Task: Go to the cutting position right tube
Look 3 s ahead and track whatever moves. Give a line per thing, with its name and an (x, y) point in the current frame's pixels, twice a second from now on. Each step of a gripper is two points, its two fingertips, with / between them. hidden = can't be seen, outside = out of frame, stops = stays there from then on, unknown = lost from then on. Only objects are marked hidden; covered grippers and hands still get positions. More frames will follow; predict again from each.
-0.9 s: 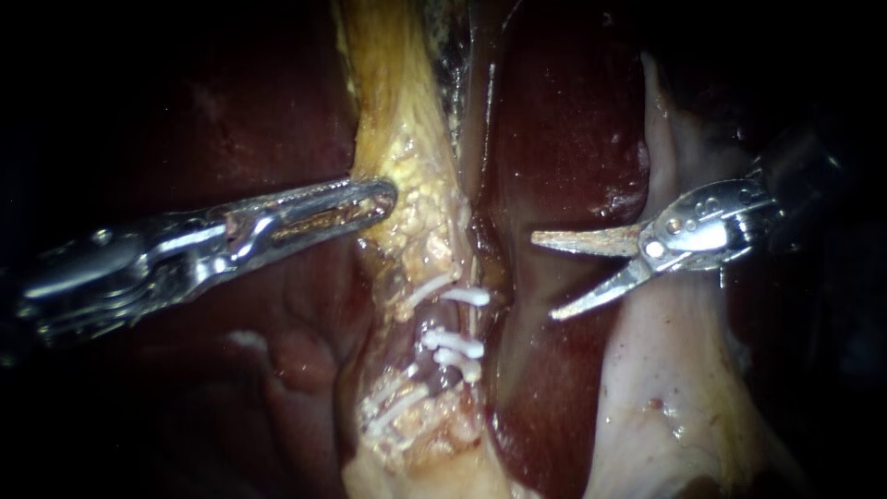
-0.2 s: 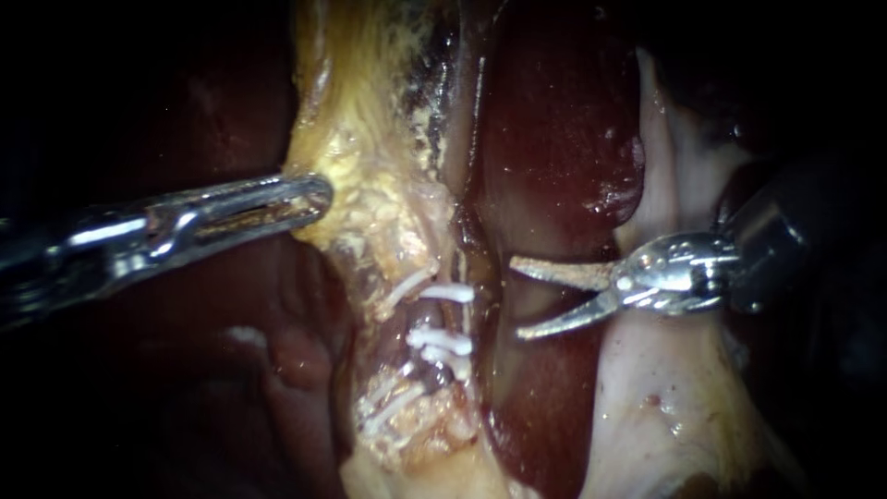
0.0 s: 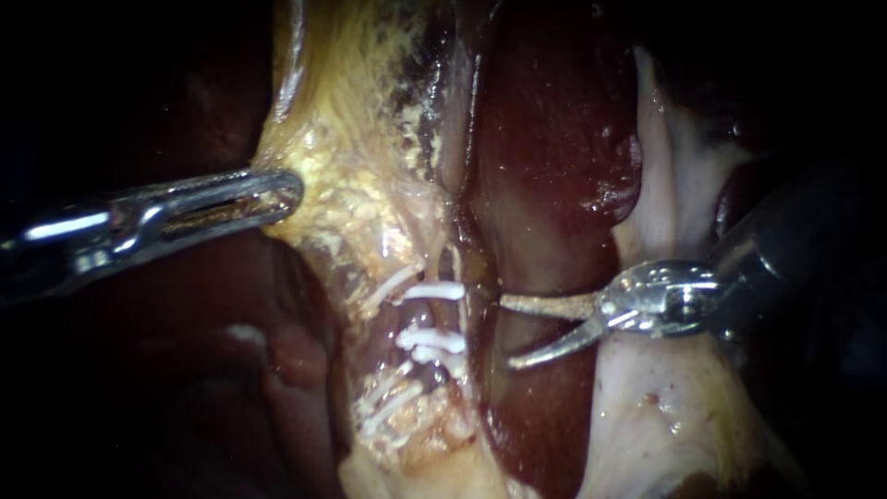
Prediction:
left gripper: (301, 180)/(298, 198) (287, 181)/(285, 199) stops
right gripper: (500, 299)/(509, 365) (466, 307)/(472, 365) (441, 307)/(447, 356) (423, 312)/(427, 340) (431, 315)/(429, 340) (426, 313)/(416, 333) (399, 310)/(397, 335)

